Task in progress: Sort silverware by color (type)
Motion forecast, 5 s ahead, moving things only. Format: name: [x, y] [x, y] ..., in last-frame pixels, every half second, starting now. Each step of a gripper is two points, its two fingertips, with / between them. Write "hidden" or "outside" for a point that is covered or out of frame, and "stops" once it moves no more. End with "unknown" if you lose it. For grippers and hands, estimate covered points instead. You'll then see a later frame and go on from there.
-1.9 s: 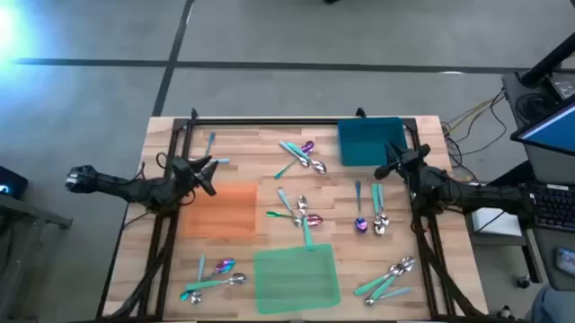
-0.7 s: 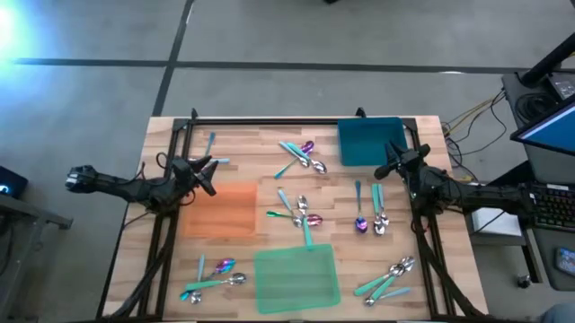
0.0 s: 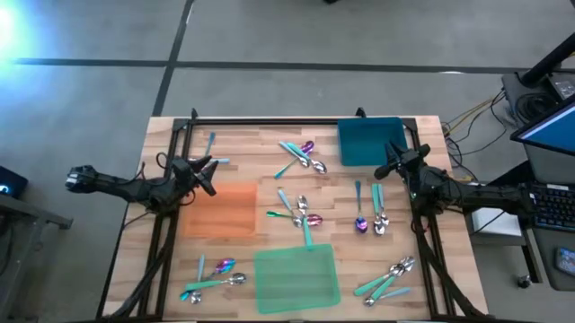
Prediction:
robot's right gripper: [381, 145]/[384, 143] [381, 145]/[384, 143] [381, 145]/[384, 143] [381, 145]/[384, 143] [381, 145]/[384, 143] [381, 145]/[384, 143] [381, 145]/[384, 143] [381, 144]/[384, 143] [374, 142]/[379, 139] [372, 149]/[378, 148] [367, 176]/[372, 176]

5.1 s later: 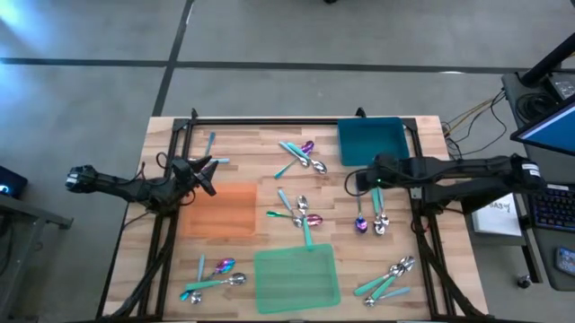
green-handled spoon: [377, 210] [377, 210] [377, 210] [379, 210] [375, 202] [368, 159] [371, 134] [373, 133] [370, 141] [368, 146] [368, 146]
robot's left gripper: [212, 156]/[217, 161] [212, 156]/[217, 161] [212, 156]/[217, 161] [212, 156]/[217, 161] [212, 156]/[217, 161] [212, 156]/[217, 161] [212, 156]/[217, 161] [212, 156]/[217, 161] [212, 156]/[217, 161] [212, 157]/[218, 161] [196, 148]/[202, 149]
robot's right gripper: [367, 179]/[372, 178] [379, 195]/[385, 194] [375, 204]/[380, 203] [376, 206]/[380, 205] [368, 200]/[370, 199] [361, 156]/[363, 155] [369, 124]/[370, 123] [371, 128]/[373, 126] [367, 130]/[374, 125] [361, 133]/[369, 129] [361, 131]/[368, 129]

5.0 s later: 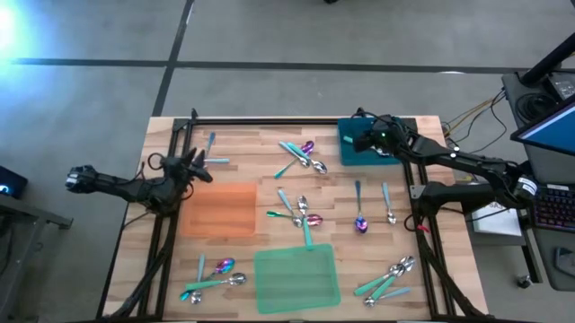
robot's left gripper: [196, 148]/[202, 149] [196, 139]/[202, 142] [202, 135]/[208, 138] [193, 130]/[201, 133] [195, 141]/[202, 143] [195, 148]/[202, 150] [200, 153]/[207, 154] [203, 151]/[210, 152] [205, 151]/[210, 151] [214, 151]/[218, 152] [223, 150]/[225, 150]

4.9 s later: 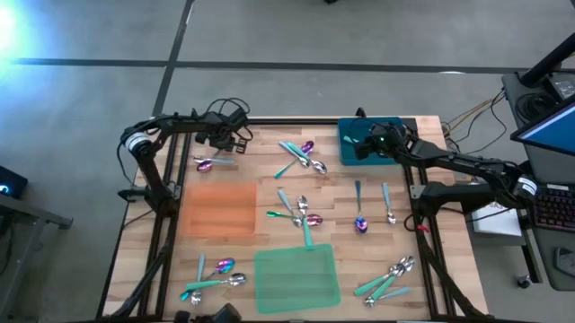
iridescent spoon: [215, 153] [224, 154] [229, 154] [229, 154] [229, 154] [229, 154] [234, 152] [245, 146] [257, 140] [244, 138] [241, 137]
small blue-handled spoon: [214, 161] [217, 161] [225, 163] [225, 163] [225, 163] [225, 163] [226, 163] hidden hidden hidden hidden
robot's left gripper: [223, 149]/[226, 150] [230, 146]/[230, 146] [252, 139]/[252, 139] [239, 143]/[240, 144] [229, 149]/[234, 152] [228, 157]/[232, 158] [236, 155]/[237, 155] [261, 150]/[261, 150] [258, 137]/[258, 137] [240, 136]/[240, 136] [243, 135]/[243, 135]

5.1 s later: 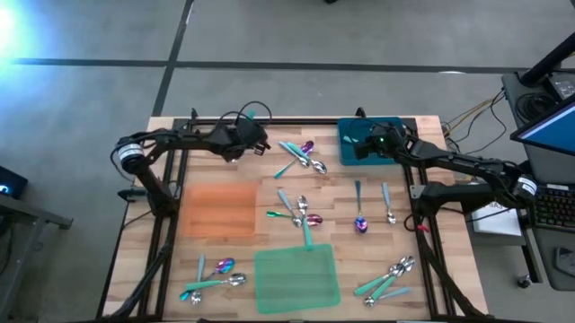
iridescent spoon: [241, 137] [233, 128] [232, 135] [249, 139] [261, 147] [269, 158] [266, 150] [272, 153] [291, 164] [297, 170] [299, 170]
small blue-handled spoon: hidden hidden [226, 165] [232, 172] [234, 175] [234, 175] [234, 175] [234, 175] hidden hidden hidden
robot's left gripper: [245, 134]/[245, 134] [233, 125]/[233, 125] [232, 131]/[232, 131] [243, 130]/[243, 130] [271, 162]/[272, 162] [272, 162]/[272, 163] [268, 146]/[268, 146] [275, 150]/[275, 151] [294, 162]/[294, 162] [300, 167]/[300, 167] [300, 169]/[301, 169]
robot's right gripper: [366, 137]/[369, 136] [365, 137]/[369, 136] [365, 137]/[369, 136] [365, 137]/[369, 136] [366, 138]/[369, 137] [359, 138]/[362, 137] [336, 137]/[339, 134] [313, 159]/[313, 156] [307, 158]/[309, 153] [304, 161]/[304, 154] [299, 159]/[300, 152]

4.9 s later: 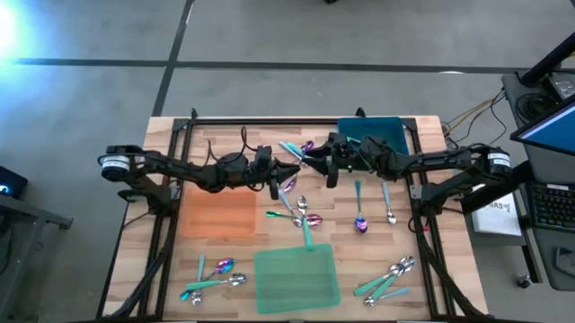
iridescent spoon: [299, 170] [299, 170] [299, 168] [305, 179] [305, 207] [303, 240] [300, 266] [284, 258] [297, 284] stops
robot's left gripper: [300, 168]/[300, 168] [301, 168]/[301, 169] [300, 168]/[301, 169] [293, 179]/[294, 184] [268, 172]/[270, 178] [259, 176]/[261, 181] [254, 183]/[256, 189] stops
robot's right gripper: [301, 158]/[302, 152] [291, 161]/[291, 156] [292, 157]/[292, 157] [297, 167]/[297, 167] [298, 222]/[298, 221] [291, 256]/[291, 255] [293, 267]/[292, 262] [316, 247]/[317, 240] [372, 219]/[376, 214] [389, 213]/[394, 210] [385, 206]/[389, 204]

